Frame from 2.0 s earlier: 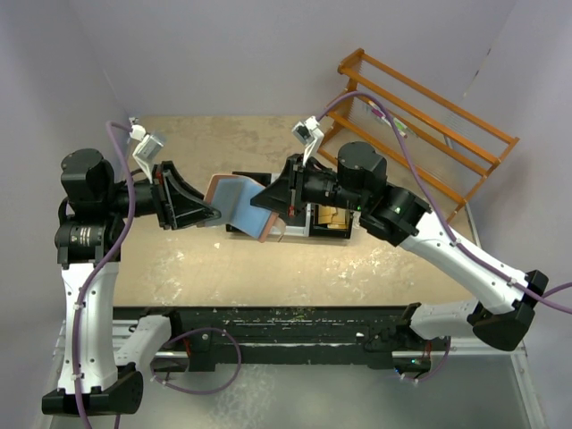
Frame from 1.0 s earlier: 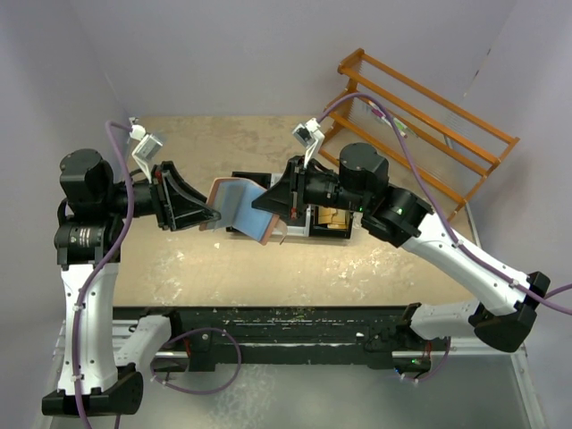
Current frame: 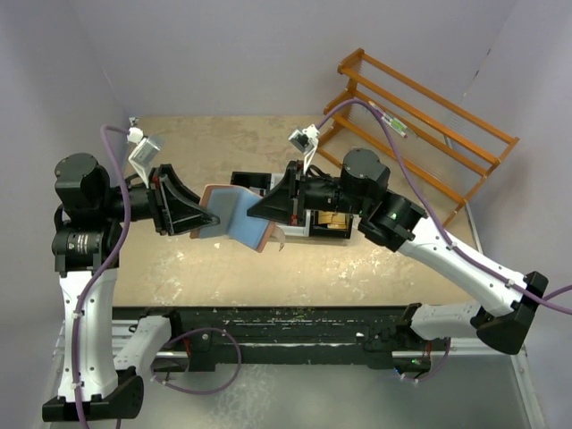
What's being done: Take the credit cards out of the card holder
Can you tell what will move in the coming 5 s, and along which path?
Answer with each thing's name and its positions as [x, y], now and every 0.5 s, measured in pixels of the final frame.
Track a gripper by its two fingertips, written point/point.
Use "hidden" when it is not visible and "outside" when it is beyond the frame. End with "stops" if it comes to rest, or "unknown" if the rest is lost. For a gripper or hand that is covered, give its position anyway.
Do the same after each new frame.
brown card holder with blue sleeves: [233, 216] [237, 214] [240, 212] [242, 214] [243, 214] [242, 211] stops
gold credit card: [219, 213] [222, 210] [226, 207] [228, 211] [228, 211] [226, 207] stops
robot's right gripper: [248, 211]/[248, 210] [253, 208]/[254, 207] [256, 206]/[256, 205] [257, 207]/[257, 207] [258, 208]/[258, 208] [257, 208]/[258, 207] [255, 206]/[256, 205] [252, 207]/[252, 207] [247, 217]/[255, 201] [232, 195]/[238, 188] [237, 190]/[238, 188]

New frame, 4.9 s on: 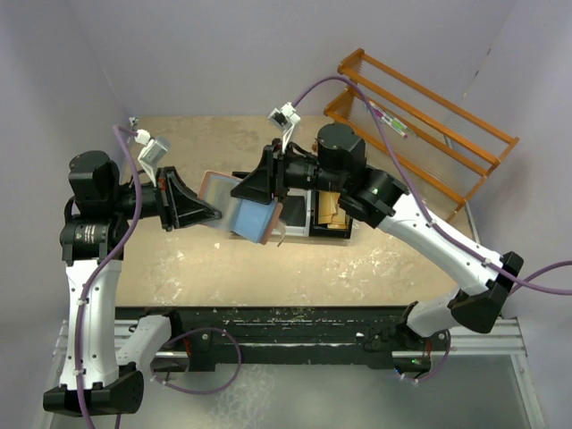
brown card holder with blue sleeves: [240, 206] [244, 211] [248, 215] [252, 218] [251, 219] [248, 219] [241, 211] [242, 210] [245, 210] [238, 203] [222, 189]
gold credit card: [223, 202] [226, 206] [229, 210] [232, 214] [231, 214] [228, 214] [225, 209] [225, 209] [226, 208] [221, 201] [209, 188]
robot's left gripper: [221, 211]/[221, 211] [221, 210]/[220, 217] [220, 211]/[220, 213] [220, 208]/[220, 209] [220, 208]/[220, 212] [221, 214]/[221, 214] [219, 209]/[219, 210] [217, 210]/[217, 210] [218, 208]/[218, 208] [219, 206]/[219, 206] [204, 186]/[205, 186]
robot's right gripper: [233, 190]/[238, 185] [244, 196]/[245, 196] [248, 199]/[248, 199] [251, 205]/[251, 204] [250, 204]/[250, 204] [246, 202]/[247, 202] [248, 208]/[259, 188] [235, 195]/[253, 180] [234, 196]/[254, 182] [268, 196]/[291, 179] [267, 180]/[281, 164]

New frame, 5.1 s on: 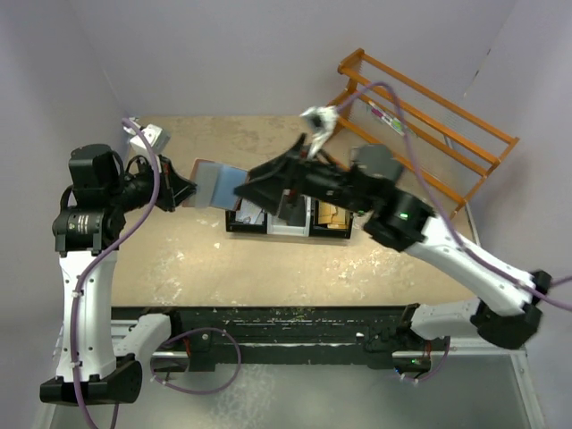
brown card holder with blue sleeves: [218, 186] [225, 189] [227, 189] [231, 187] [232, 186] [232, 186] [239, 186] [241, 192] [241, 195] [240, 197] [240, 201]
gold credit card: [206, 185] hidden hidden hidden [215, 184] [218, 185] [223, 186] [228, 191] [228, 194] [227, 196] [230, 200]
robot's left gripper: [199, 185]/[199, 185] [200, 191]/[201, 192] [206, 189]/[206, 189] [207, 188]/[208, 188] [208, 186]/[208, 187] [208, 185]/[208, 185] [213, 186]/[213, 186] [218, 190]/[218, 190] [218, 193]/[218, 194] [217, 195]/[217, 196] [217, 198]/[217, 198]
robot's right gripper: [234, 189]/[247, 174] [182, 220]/[198, 205] [178, 222]/[189, 212] [183, 219]/[193, 210] [192, 206]/[202, 199] [219, 192]/[231, 187] [241, 191]/[252, 186] [248, 203]/[256, 195] [235, 197]/[244, 190] [234, 199]/[237, 196] [239, 201]/[239, 201]

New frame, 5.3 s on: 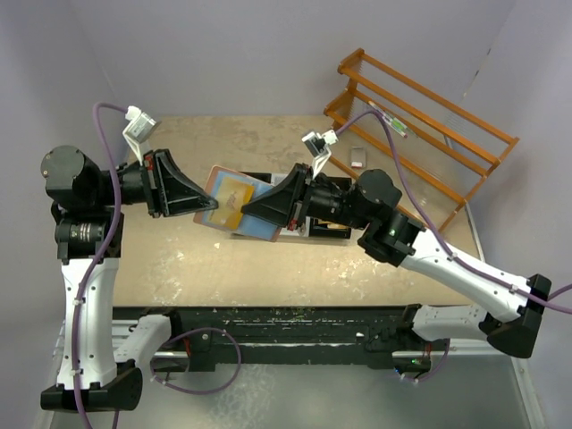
brown card holder with blue sleeves: [240, 203] [239, 202] [232, 206] [224, 210] [219, 221] [214, 233] [211, 235] [208, 237] stops
gold credit card: [231, 203] [257, 204] [293, 205] [328, 206] [332, 208] stops
robot's left gripper: [217, 200]/[217, 200] [216, 198]/[216, 198] [218, 186]/[218, 186] [212, 200]/[212, 200] [206, 222]/[206, 223] [206, 224]/[206, 224] [201, 217]/[205, 220] [170, 204]/[194, 218] [166, 202]/[194, 209] [164, 202]/[193, 206] [164, 211]/[193, 214]
robot's right gripper: [243, 205]/[244, 205] [262, 205]/[262, 205] [299, 206]/[299, 206] [330, 208]/[330, 208] [333, 207]/[333, 207] [329, 210]/[336, 210] [334, 184]/[365, 189] [385, 184]/[416, 202] [407, 199]/[436, 218] [410, 207]/[439, 225] [408, 206]/[438, 224]

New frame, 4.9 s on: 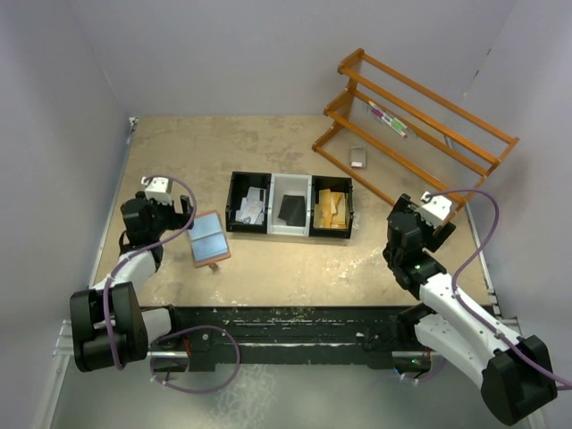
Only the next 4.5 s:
robot's left gripper: [164, 205]/[193, 208] [159, 208]/[188, 209] [157, 204]/[186, 205] [168, 229]/[197, 234] stops
robot's right gripper: [409, 205]/[439, 224] [409, 207]/[439, 225] [406, 207]/[438, 223] [406, 210]/[437, 226] [402, 214]/[433, 228] [389, 217]/[422, 225] [400, 215]/[432, 227] [388, 217]/[421, 221] stops

